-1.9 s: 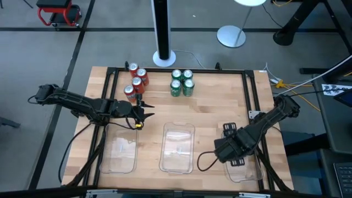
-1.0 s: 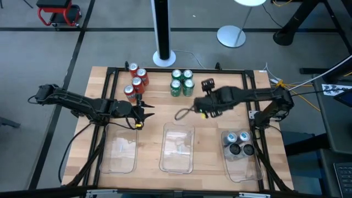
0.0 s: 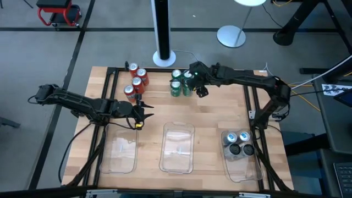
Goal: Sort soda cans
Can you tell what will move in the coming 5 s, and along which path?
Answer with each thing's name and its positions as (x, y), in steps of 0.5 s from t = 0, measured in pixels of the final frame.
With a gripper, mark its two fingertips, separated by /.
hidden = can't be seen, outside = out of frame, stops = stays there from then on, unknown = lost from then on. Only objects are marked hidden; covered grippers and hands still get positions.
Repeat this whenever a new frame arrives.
robot's right gripper: (193, 87)/(189, 73) (191, 89)/(187, 76) (191, 91)/(186, 79) (191, 94)/(186, 83) (190, 98)/(184, 86) (189, 97)/(185, 88) (188, 100)/(182, 92) (185, 111)/(177, 102) (186, 128)/(177, 119) (186, 138)/(178, 129) (187, 139)/(180, 131)

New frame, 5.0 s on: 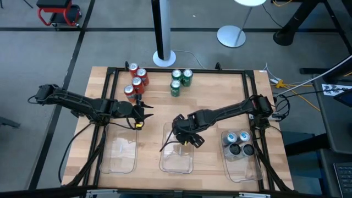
robot's right gripper: (187, 139)/(180, 131) (187, 140)/(180, 132) (186, 141)/(178, 131) (183, 133)/(173, 122) (181, 108)/(170, 99) (181, 88)/(171, 80) (180, 85)/(170, 78) (181, 87)/(171, 80) (181, 90)/(171, 83) (180, 91)/(170, 85) (182, 96)/(172, 89)

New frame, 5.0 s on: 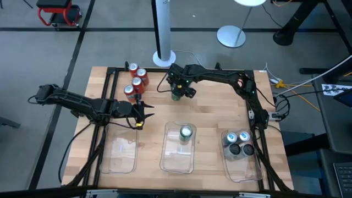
green soda can: (176, 92) (177, 96) (176, 100) (176, 100) (176, 100) (177, 101) (175, 110) (171, 125) (172, 130) stops
robot's right gripper: (182, 96)/(172, 89) (181, 100)/(171, 93) (181, 103)/(169, 97) (181, 104)/(170, 98) (180, 103)/(171, 98) (183, 103)/(173, 97) (182, 111)/(172, 105) (179, 125)/(169, 119) (178, 130)/(167, 124) stops

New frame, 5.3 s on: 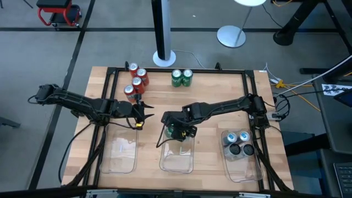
robot's right gripper: (178, 132)/(167, 126) (177, 135)/(168, 125) (175, 134)/(168, 123) (174, 135)/(167, 124) (173, 134)/(166, 124) (171, 136)/(165, 125) (169, 139)/(165, 128) (171, 139)/(164, 127) (172, 132)/(165, 121) (186, 106)/(179, 95) (186, 86)/(179, 75)

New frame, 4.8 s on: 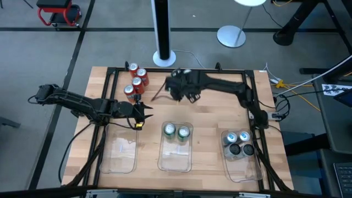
green soda can: (187, 78) (187, 78) (187, 78) (187, 78) (187, 78) (187, 78) (187, 79) (188, 79) (187, 83) (186, 87) hidden
robot's right gripper: (187, 90)/(180, 79) (191, 79)/(184, 66) (190, 75)/(185, 63) (188, 77)/(183, 64) (189, 80)/(184, 68) (190, 82)/(185, 70) (190, 86)/(186, 76) (189, 84)/(185, 75) (189, 86)/(184, 78) (186, 101)/(179, 92) (188, 124)/(179, 116)

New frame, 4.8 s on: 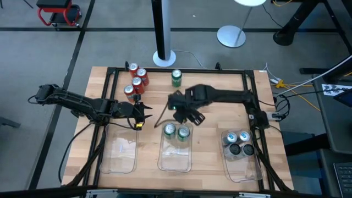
robot's right gripper: (187, 115)/(179, 106) (189, 136)/(180, 127) (185, 150)/(175, 141) (184, 153)/(174, 146) (184, 152)/(175, 145) (188, 150)/(176, 143) (188, 148)/(175, 140) (185, 127)/(172, 118) (185, 103)/(174, 93) (184, 84)/(175, 73) (178, 78)/(171, 65)

